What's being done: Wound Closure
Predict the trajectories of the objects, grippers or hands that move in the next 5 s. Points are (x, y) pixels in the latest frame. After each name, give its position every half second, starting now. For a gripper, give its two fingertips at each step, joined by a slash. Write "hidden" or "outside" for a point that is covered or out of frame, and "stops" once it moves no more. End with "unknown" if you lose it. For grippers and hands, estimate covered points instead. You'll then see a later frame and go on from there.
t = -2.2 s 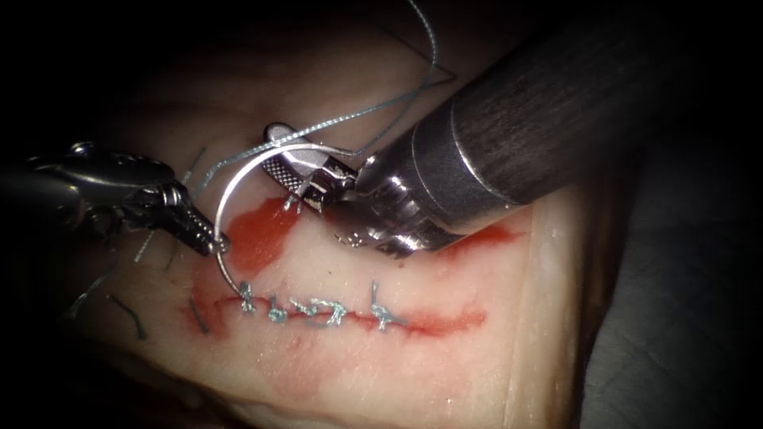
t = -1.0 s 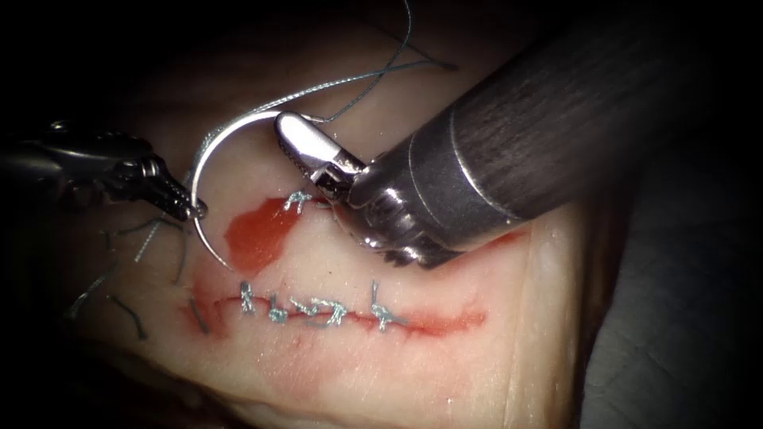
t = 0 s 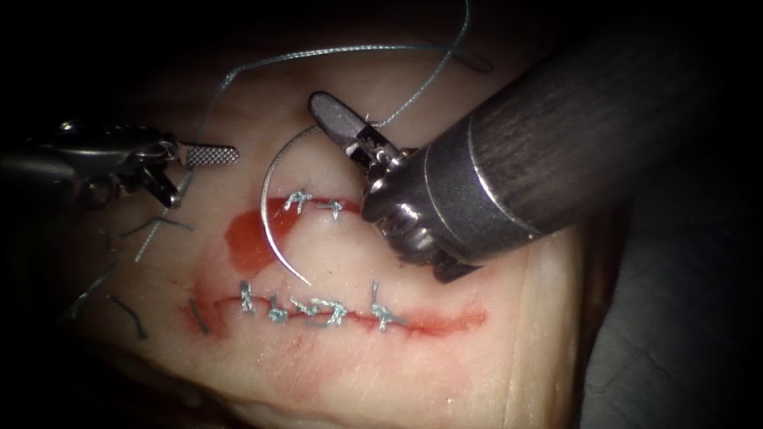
curved suture needle with thread: (293, 174) (313, 164) (301, 159) (287, 169) (278, 187) (270, 204) (270, 210) (275, 207) (274, 205) stops
left gripper: (237, 154)/(179, 204) (222, 140)/(242, 219) (243, 164)/(280, 222) (276, 188)/(291, 208) (287, 210)/(288, 216) (282, 237)/(283, 244) (283, 247)/(284, 254) (287, 244)/(288, 251) (286, 242)/(286, 249) (284, 240)/(284, 247) (283, 236)/(283, 243)
right gripper: (315, 94)/(311, 104) (330, 78)/(339, 80) (317, 70)/(329, 70) (293, 85)/(314, 87) (279, 118)/(305, 104) (274, 153)/(297, 111) (269, 167)/(292, 116) (263, 167)/(290, 122) (276, 154)/(305, 117) (288, 141)/(320, 113) (287, 155)/(322, 121)

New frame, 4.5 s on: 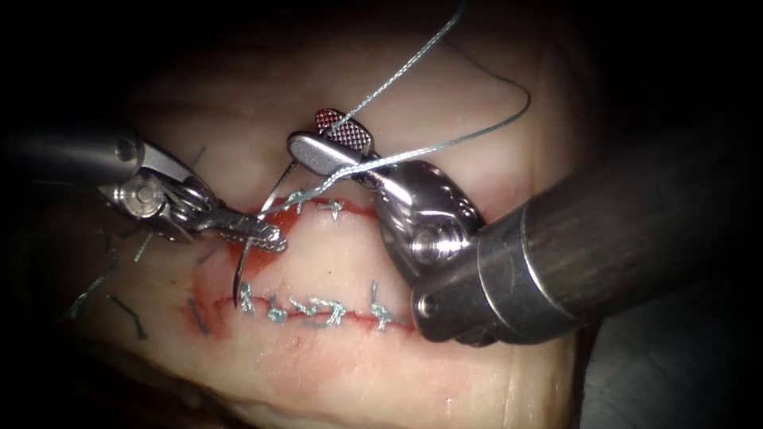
curved suture needle with thread: (273, 203) (271, 201) (270, 202) (304, 183) (382, 155) (402, 131) (404, 142) (408, 139) (414, 127) (417, 119) (417, 117)
left gripper: (284, 240)/(284, 247) (283, 236)/(283, 243) (285, 239)/(285, 245) (295, 224)/(293, 229) (274, 175)/(266, 174) (236, 132)/(230, 146) (206, 97)/(164, 155) (183, 87)/(130, 150) (165, 96)/(117, 135) (195, 151)/(157, 173) (296, 274)/(276, 291)
right gripper: (288, 141)/(320, 113) (287, 155)/(322, 121) (272, 149)/(290, 124) (299, 116)/(309, 104) (358, 82)/(371, 66) (382, 50)/(394, 33) (378, 59)/(394, 43) (376, 63)/(391, 48) stops

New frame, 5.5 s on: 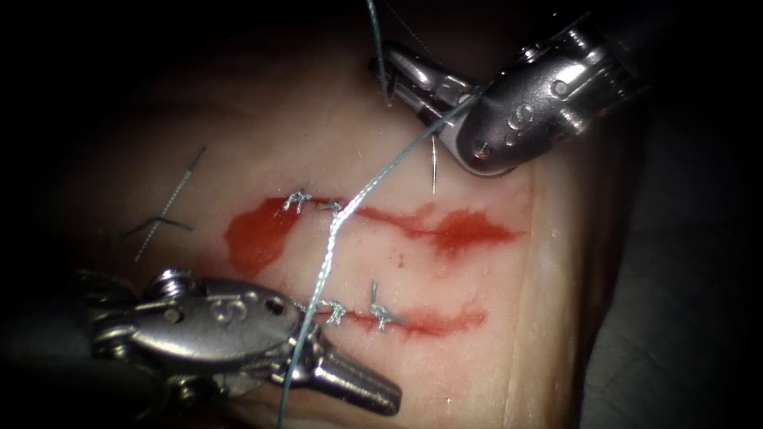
curved suture needle with thread: (417, 116) (411, 122) (404, 131) (390, 133) (383, 133) (361, 144) (341, 154) (323, 157) (316, 173) (312, 185) (308, 186)
left gripper: (398, 397)/(395, 409) (365, 299)/(363, 310) (334, 207)/(334, 216) (344, 168)/(343, 178) (349, 184)/(348, 195) (335, 171)/(339, 194) (356, 173)/(359, 181) (341, 196)/(341, 201) (330, 223)/(328, 231) (326, 239)/(322, 248) (322, 241)/(319, 251)
right gripper: (371, 66)/(385, 46) (367, 66)/(381, 46) (362, 70)/(377, 50) (350, 77)/(362, 57) (339, 83)/(353, 63) (319, 85)/(333, 64) (296, 90)/(310, 68) (319, 118)/(346, 74) (317, 130)/(337, 95) (316, 139)/(332, 108) (315, 139)/(332, 105)

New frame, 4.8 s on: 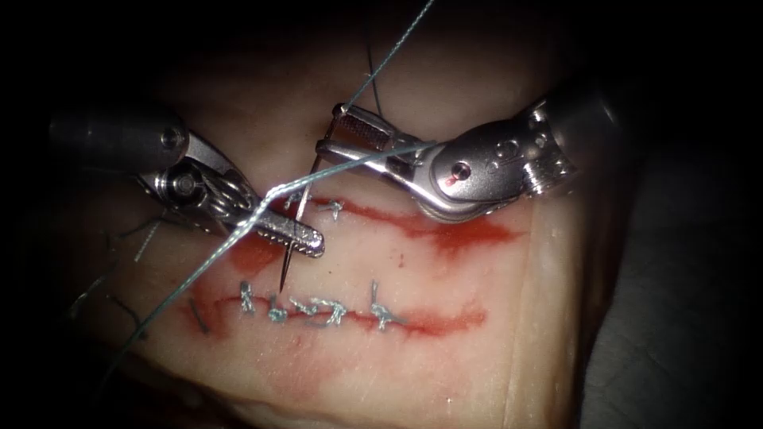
curved suture needle with thread: (308, 188) (308, 184) (309, 186) (306, 194) (305, 196) (320, 173) (365, 151) (409, 128) (403, 125) (382, 130) (373, 133)
left gripper: (322, 242)/(318, 251) (322, 241)/(320, 250) (324, 242)/(322, 251) (320, 247)/(317, 257) (315, 253)/(311, 256) (308, 256)/(302, 234) (322, 232)/(319, 223) (336, 208)/(335, 212) (352, 219)/(352, 227) (366, 234)/(368, 240) (374, 241)/(376, 248)
right gripper: (317, 145)/(335, 110) (311, 129)/(327, 98) (312, 124)/(323, 106) (313, 125)/(323, 106) (316, 123)/(326, 104) (335, 112)/(344, 93) (368, 93)/(377, 74) (401, 74)/(410, 55) (388, 81)/(395, 61) (360, 102)/(367, 83) (346, 121)/(349, 105)

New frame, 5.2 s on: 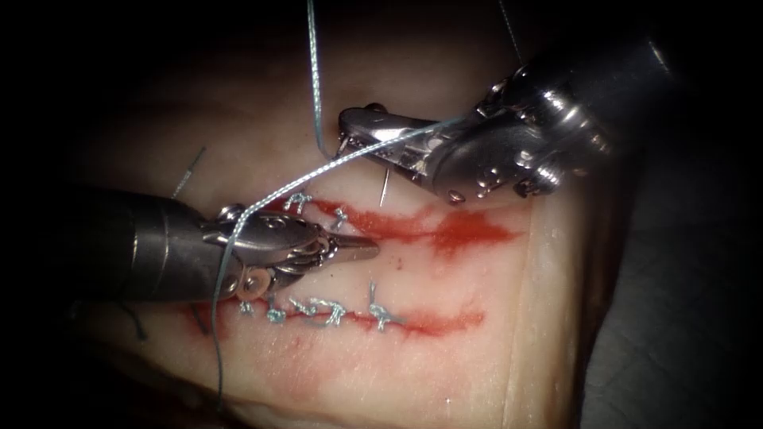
curved suture needle with thread: (370, 133) (364, 143) (361, 145) (358, 154) (354, 162) (358, 158) (363, 154) (361, 160) (360, 159) (359, 159) (354, 168)
left gripper: (377, 245)/(378, 253) (371, 248)/(372, 254) (367, 245)/(368, 253) (367, 245)/(368, 253) (366, 245)/(367, 253) (368, 248)/(369, 255) (368, 252)/(369, 260) (367, 254)/(368, 262) stops
right gripper: (340, 129)/(342, 114) (324, 142)/(325, 129) (321, 147)/(322, 135) (317, 158)/(318, 145) (313, 168)/(314, 156) (318, 159)/(319, 147) (324, 150)/(325, 137) (319, 156)/(321, 142) (318, 154)/(320, 140) (318, 153)/(320, 138) (311, 165)/(313, 151)

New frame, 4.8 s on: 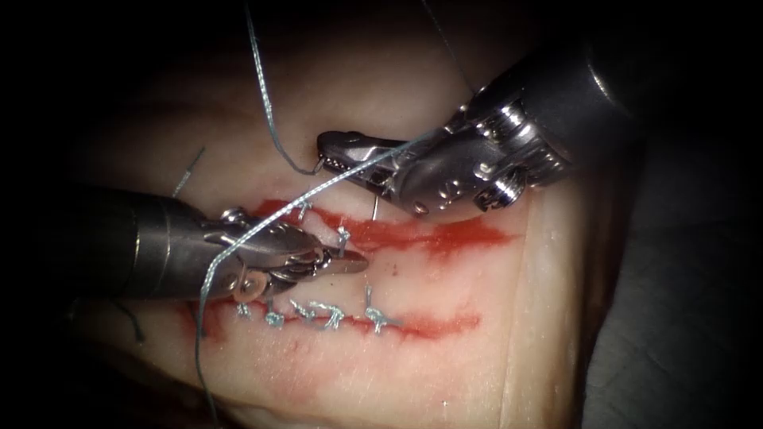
curved suture needle with thread: (359, 158) (347, 182) (363, 174) (371, 174) (369, 189) (367, 207) (371, 206) (381, 187) (385, 182) (385, 181) (389, 167)
left gripper: (365, 259)/(366, 266) (365, 261)/(366, 268) (365, 262)/(365, 269) (364, 263)/(364, 270) (362, 265)/(362, 272) (360, 266)/(359, 274) (336, 252)/(355, 283) (288, 226)/(317, 276) (274, 220)/(303, 270) (284, 216)/(305, 274) (298, 219)/(315, 283)
right gripper: (317, 153)/(320, 137) (303, 185)/(304, 172) (322, 161)/(323, 146) (333, 149)/(335, 132) (339, 148)/(343, 130) (351, 151)/(355, 133) (360, 148)/(364, 130) (380, 125)/(384, 109) (386, 122)/(391, 108) (386, 122)/(391, 107) (380, 111)/(384, 95)

